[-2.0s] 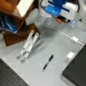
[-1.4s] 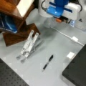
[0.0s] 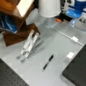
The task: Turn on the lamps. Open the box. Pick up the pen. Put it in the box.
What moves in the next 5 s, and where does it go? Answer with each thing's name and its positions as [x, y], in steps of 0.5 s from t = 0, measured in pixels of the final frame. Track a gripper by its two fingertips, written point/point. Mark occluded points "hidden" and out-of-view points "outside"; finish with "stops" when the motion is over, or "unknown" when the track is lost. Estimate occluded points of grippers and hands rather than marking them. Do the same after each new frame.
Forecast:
gripper: [73, 18]/[84, 22] [74, 17]/[85, 21] [74, 19]/[82, 22] [75, 27]/[76, 27] [75, 30]/[75, 30] [75, 34]/[75, 34] [74, 37]/[74, 37] [74, 38]/[74, 38] [74, 38]/[74, 38] [73, 38]/[73, 38] [73, 38]/[73, 38]

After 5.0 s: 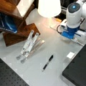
gripper: [73, 38]/[73, 38] [74, 37]/[74, 37] [75, 34]/[75, 34] [75, 32]/[75, 32] [75, 30]/[75, 31] [74, 28]/[77, 29] [71, 26]/[80, 30] [69, 28]/[80, 33] [66, 33]/[77, 38] [62, 38]/[73, 43] [61, 45]/[72, 50]

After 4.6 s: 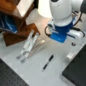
gripper: [61, 39]/[73, 44] [61, 46]/[71, 50] [60, 53]/[68, 54] [61, 55]/[69, 57] [63, 56]/[71, 57] [66, 56]/[73, 57] [72, 53]/[80, 54] [73, 52]/[81, 53] [71, 53]/[80, 53] [71, 54]/[79, 55] [70, 54]/[78, 56]

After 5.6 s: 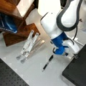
black box lid with white tab: [77, 69] [77, 69] [77, 69] [77, 68] [78, 68] [78, 68] [80, 69] [82, 71] hidden hidden hidden
gripper: [69, 56]/[77, 58] [72, 57]/[74, 57] [73, 57]/[74, 57] [73, 57]/[74, 57] [74, 57]/[75, 57] [74, 56]/[76, 56] [79, 53]/[81, 53] [84, 52]/outside outside outside outside

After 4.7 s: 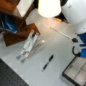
gripper: outside outside outside outside outside outside [79, 53]/outside [65, 49]/[81, 53] [57, 47]/[70, 52] [50, 48]/[62, 52] [48, 49]/[60, 52]

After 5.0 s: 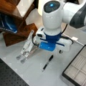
gripper: [48, 49]/[60, 52] [46, 51]/[59, 52] [44, 53]/[56, 52] [43, 58]/[55, 55] [43, 62]/[54, 58] [42, 64]/[53, 60] [42, 64]/[53, 61] [42, 65]/[53, 61] [46, 63]/[50, 62] [47, 63]/[49, 63] [48, 62]/[49, 62]

